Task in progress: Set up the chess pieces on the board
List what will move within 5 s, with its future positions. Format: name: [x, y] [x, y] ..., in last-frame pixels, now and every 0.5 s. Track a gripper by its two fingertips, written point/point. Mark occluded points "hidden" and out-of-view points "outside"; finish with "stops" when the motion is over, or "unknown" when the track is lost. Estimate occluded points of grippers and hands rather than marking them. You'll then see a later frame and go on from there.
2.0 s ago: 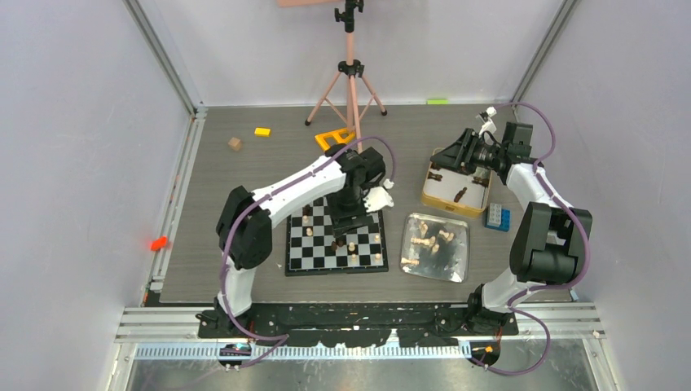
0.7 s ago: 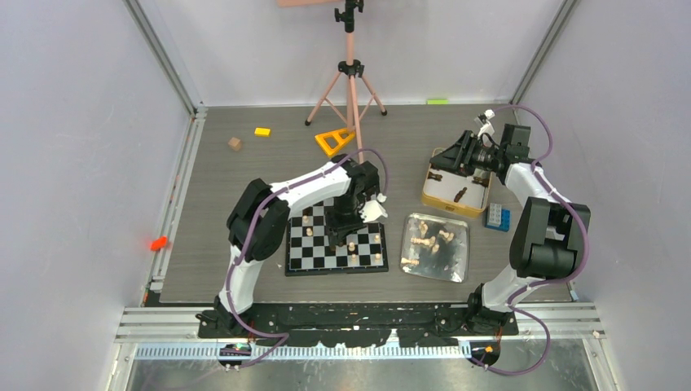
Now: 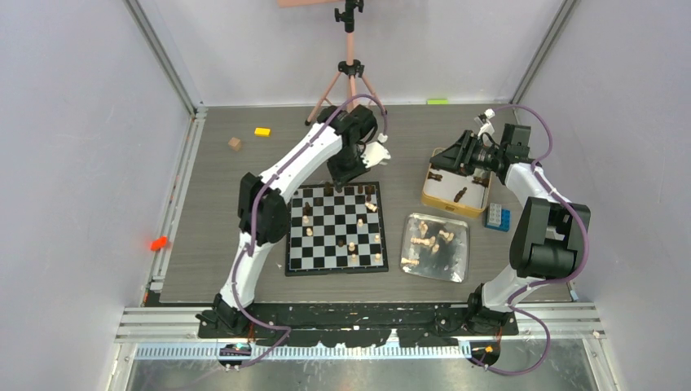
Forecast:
dark chess pawn: [340, 242] [340, 242] [340, 242] [340, 242] [340, 242] [340, 242] [340, 242] [340, 242] [340, 242] [340, 242] [344, 224]
robot's left gripper: [338, 186]/[339, 188] [337, 186]/[338, 189] [343, 185]/[343, 187] [348, 188]/[349, 190] [349, 187]/[350, 190] [347, 181]/[351, 194] [329, 185]/[335, 204] [337, 221]/[341, 237] [343, 229]/[346, 242] [343, 239]/[344, 244] [347, 212]/[347, 214]

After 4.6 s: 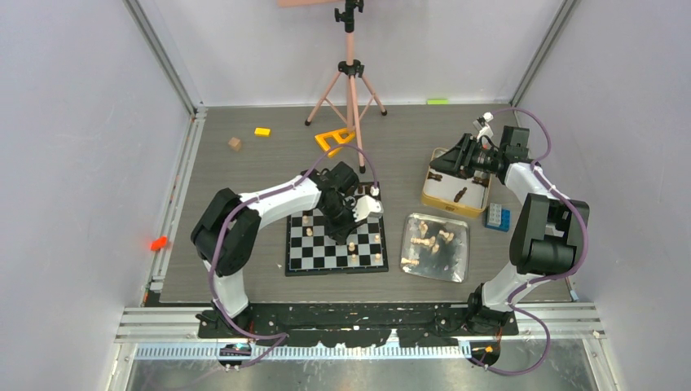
dark chess pawn: [340, 242] [346, 217] [350, 201] [350, 201] [350, 201] [350, 201] hidden hidden hidden hidden hidden
robot's left gripper: [343, 240]/[344, 242] [350, 201]/[351, 203] [350, 201]/[351, 203] [351, 199]/[352, 200] [352, 198]/[353, 200] [346, 195]/[353, 205] [360, 202]/[366, 212] [363, 216]/[368, 226] [361, 221]/[363, 226] [361, 226]/[362, 229] [366, 240]/[367, 243]

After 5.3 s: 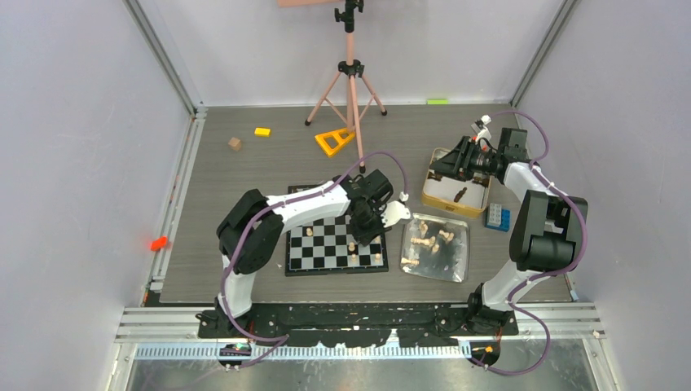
robot's left gripper: [366, 241]/[367, 243] [365, 247]/[366, 250] [364, 244]/[366, 253] [373, 230]/[375, 243] [378, 228]/[380, 241] [379, 236]/[380, 239] [379, 240]/[380, 243] [379, 245]/[379, 248] [377, 238]/[378, 248] [347, 211]/[351, 223] [308, 221]/[314, 231]

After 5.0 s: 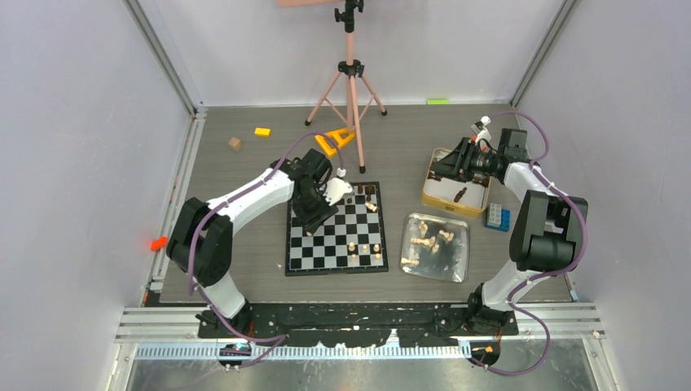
light chess pawn: [309, 231] [309, 231] [309, 231] hidden hidden hidden hidden hidden [341, 248] stops
robot's left gripper: [308, 221]/[314, 231] [308, 224]/[314, 233] [311, 230]/[313, 233] [329, 240]/[330, 242] [344, 250]/[344, 252] [342, 248]/[343, 250] [346, 237]/[349, 248] [353, 234]/[356, 245] [354, 240]/[356, 248] [353, 240]/[355, 246] [351, 236]/[353, 240]

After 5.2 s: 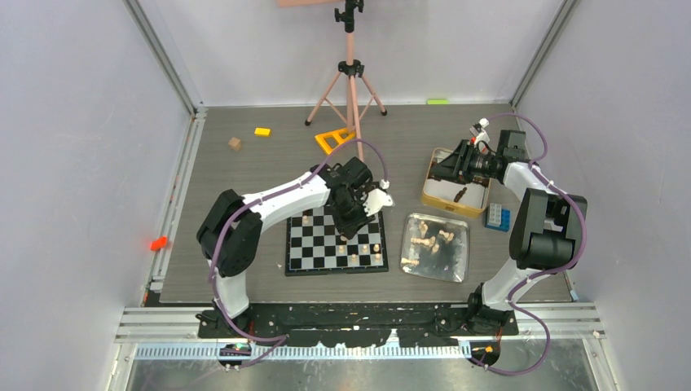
light chess rook: [344, 238] [343, 237] [342, 238] [342, 238] [342, 238] hidden hidden hidden [295, 262] stops
robot's left gripper: [351, 233]/[352, 237] [349, 229]/[352, 238] [346, 226]/[350, 237] [345, 229]/[348, 238] [344, 235]/[345, 238] [321, 233]/[322, 236] [299, 259]/[300, 262] [296, 258]/[297, 261] [296, 259]/[297, 265] [294, 235]/[300, 250] [301, 211]/[311, 223]

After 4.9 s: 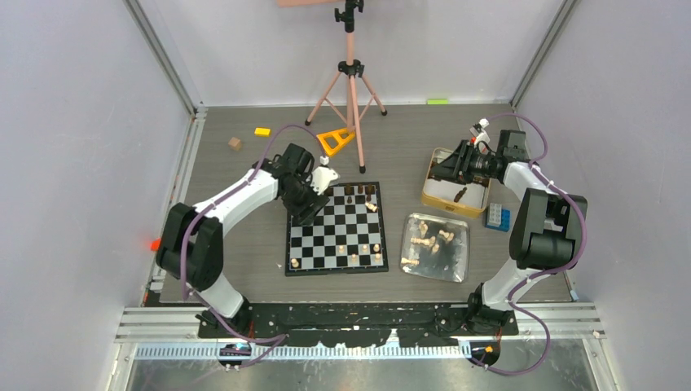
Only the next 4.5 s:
light chess pawn: hidden hidden [307, 219] hidden hidden [353, 247] stops
robot's left gripper: [301, 211]/[311, 223] [303, 213]/[311, 221] [306, 218]/[308, 220] [317, 226]/[318, 227] [351, 232]/[352, 234] [356, 244]/[356, 246] [355, 247]/[355, 249] [354, 246]/[355, 251] [353, 234]/[355, 246] [337, 209]/[344, 225]
robot's right gripper: [432, 171]/[436, 175] [432, 171]/[436, 175] [432, 171]/[436, 175] [432, 171]/[436, 175] [432, 171]/[436, 175] [433, 171]/[437, 174] [433, 170]/[437, 174] [433, 170]/[437, 174] [433, 170]/[438, 174] [404, 177]/[413, 176]

